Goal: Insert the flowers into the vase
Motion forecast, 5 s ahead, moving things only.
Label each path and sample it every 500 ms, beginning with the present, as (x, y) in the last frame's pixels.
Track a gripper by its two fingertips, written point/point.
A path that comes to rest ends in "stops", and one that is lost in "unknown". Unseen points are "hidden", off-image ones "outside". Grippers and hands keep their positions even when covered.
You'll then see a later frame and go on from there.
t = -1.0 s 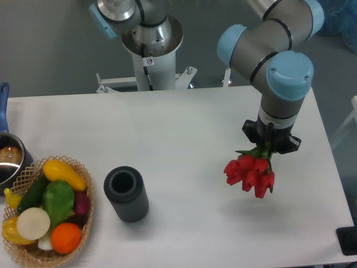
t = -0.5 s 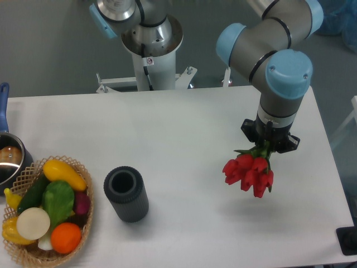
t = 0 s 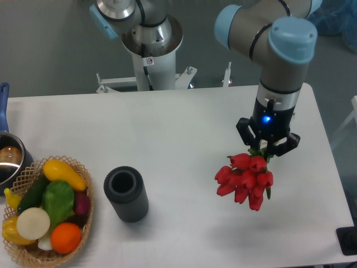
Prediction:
red tulip bouquet: (247, 176) (237, 179) (214, 157) (186, 143) (152, 137) (118, 132) (116, 138) (114, 146) (113, 153) (112, 158) (112, 162)
gripper: (258, 157)/(258, 157) (242, 172)/(242, 172) (224, 166)/(224, 166) (187, 147)/(187, 147) (162, 143)/(160, 141) (124, 147)/(121, 142) (120, 151)/(118, 147) (121, 156)/(118, 151) (118, 166)/(115, 161) (118, 168)/(115, 164) (118, 169)/(115, 165)

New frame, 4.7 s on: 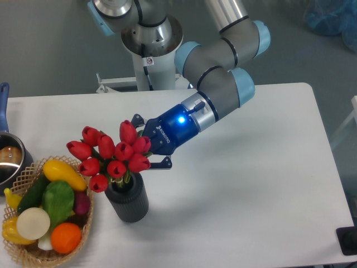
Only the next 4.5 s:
red tulip bouquet: (112, 160) (113, 163) (112, 167) (110, 170) (109, 174) (108, 173) stops
gripper: (118, 168)/(115, 164) (118, 170)/(115, 165) (118, 176)/(115, 171) (117, 179)/(112, 171) (123, 184)/(111, 164) (139, 187)/(118, 156) (155, 185)/(132, 155) (185, 176)/(158, 151) (226, 166)/(194, 147) (274, 144)/(241, 133)

